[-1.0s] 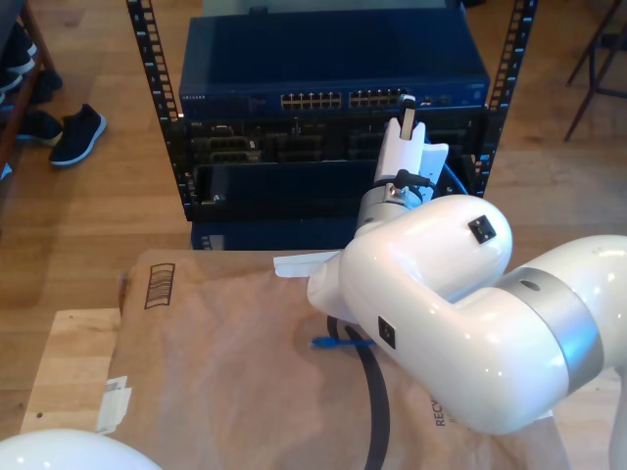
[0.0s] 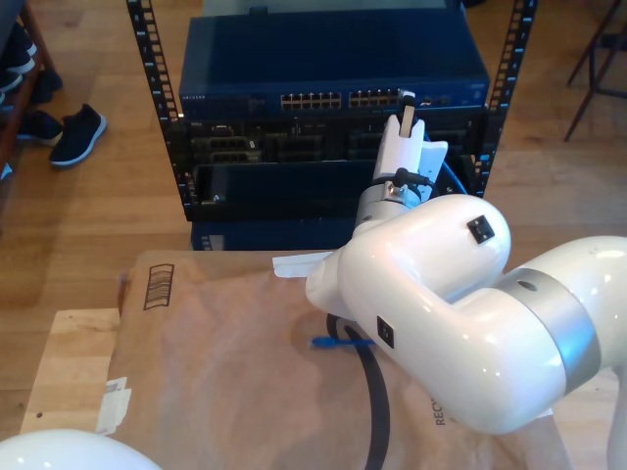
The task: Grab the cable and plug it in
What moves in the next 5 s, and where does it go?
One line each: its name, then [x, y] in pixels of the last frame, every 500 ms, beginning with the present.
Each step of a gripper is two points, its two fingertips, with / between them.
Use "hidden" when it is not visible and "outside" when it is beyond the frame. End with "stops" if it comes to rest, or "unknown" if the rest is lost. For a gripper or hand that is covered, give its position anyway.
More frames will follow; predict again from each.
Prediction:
robot's right gripper: [408, 103]/[406, 108] [407, 100]/[406, 106] [405, 101]/[404, 107] [406, 105]/[404, 110] [406, 100]/[405, 106] [404, 102]/[401, 114] [409, 105]/[407, 114] [409, 108]/[408, 113] [408, 108]/[407, 114] [410, 111]/[408, 126] [387, 92]/[386, 127]

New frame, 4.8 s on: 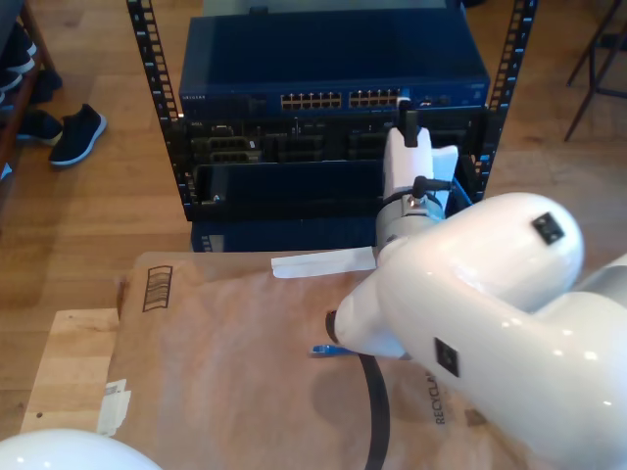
robot's right gripper: [403, 112]/[401, 134] [392, 62]/[397, 113] [496, 59]/[499, 111] [568, 99]/[588, 145] [578, 122]/[603, 166] [618, 169]/outside outside outside outside outside outside

